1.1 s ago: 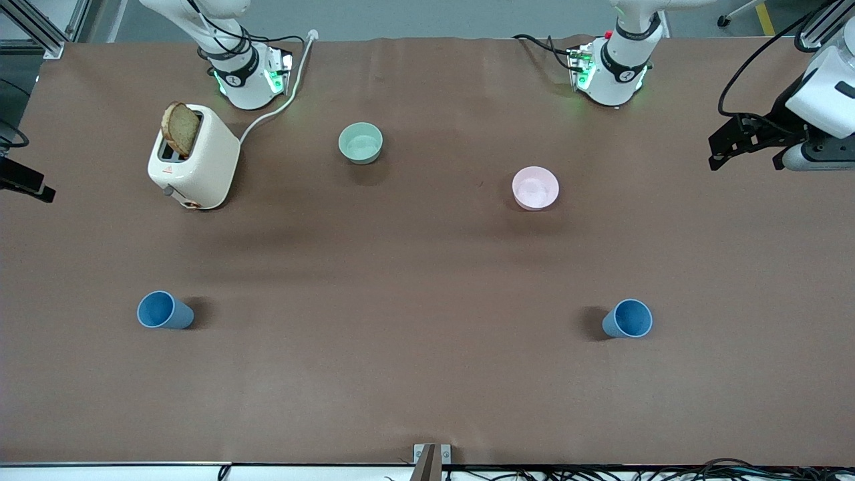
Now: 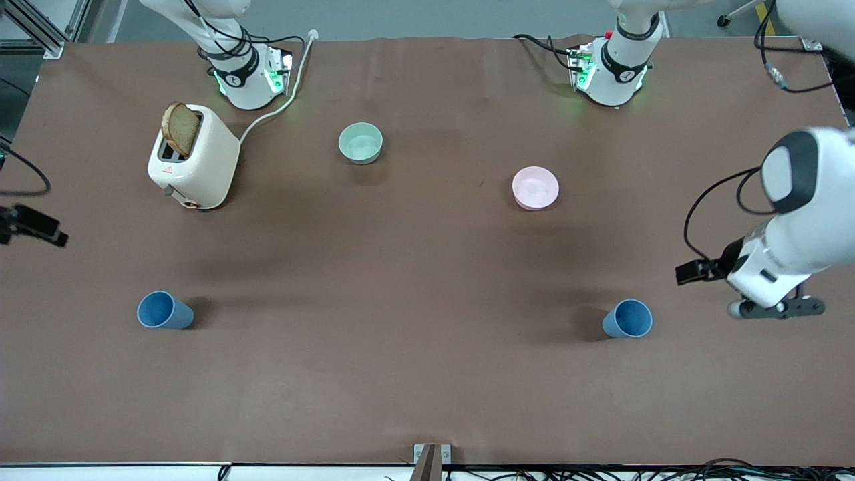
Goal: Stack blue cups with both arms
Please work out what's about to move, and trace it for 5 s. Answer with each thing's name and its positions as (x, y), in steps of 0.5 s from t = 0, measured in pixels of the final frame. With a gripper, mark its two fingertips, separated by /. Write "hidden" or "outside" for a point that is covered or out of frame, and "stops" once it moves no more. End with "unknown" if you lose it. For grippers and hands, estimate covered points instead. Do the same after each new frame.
blue cup: (164, 311) (164, 311) (164, 311) (164, 311) (162, 311) (155, 303) (195, 285) (270, 264) (355, 230) (412, 237) (431, 237)
blue cup: (628, 319) (630, 319) (632, 319) (631, 321) (557, 298) (458, 262) (432, 255) stops
robot's left gripper: (681, 282)/(725, 279) (655, 308)/(691, 306) (642, 316)/(663, 315) (654, 324)/(656, 324) (575, 301)/(577, 301) (463, 254)/(466, 254) (444, 254)/(448, 253) (440, 276)/(470, 270) (579, 275)/(628, 266) (694, 214)/(752, 211) (733, 164)/(794, 164)
robot's right gripper: (15, 242)/(67, 245) (97, 304)/(137, 306) (122, 307)/(160, 306) (133, 311)/(168, 310) (150, 312)/(156, 312) (135, 310)/(136, 310) (164, 295)/(165, 295) (254, 266)/(255, 266) (345, 224)/(347, 225) (399, 238)/(400, 239) (415, 234)/(416, 234)

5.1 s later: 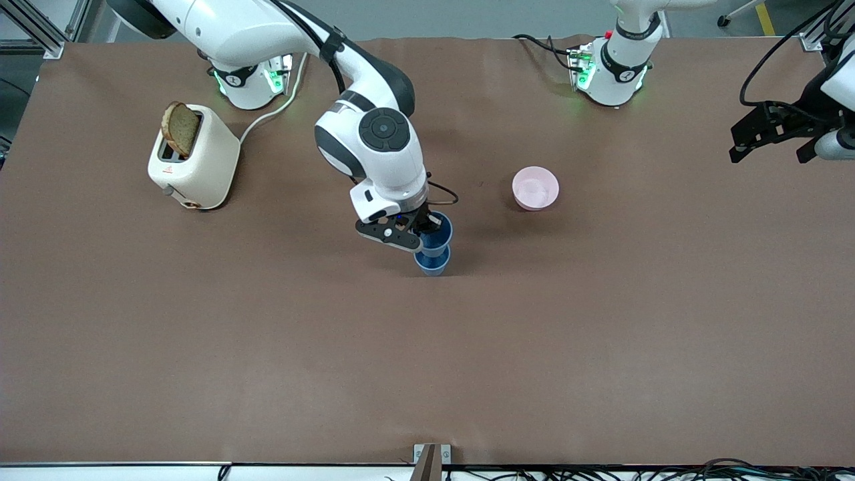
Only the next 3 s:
blue cup: (434, 235) (433, 238) (434, 240) (434, 247) stops
robot's right gripper: (416, 233)/(417, 233) (415, 236)/(417, 236) (417, 238)/(418, 239) (416, 239)/(421, 240) (387, 256)/(409, 265) (226, 246)/(273, 263) (80, 194)/(136, 206)

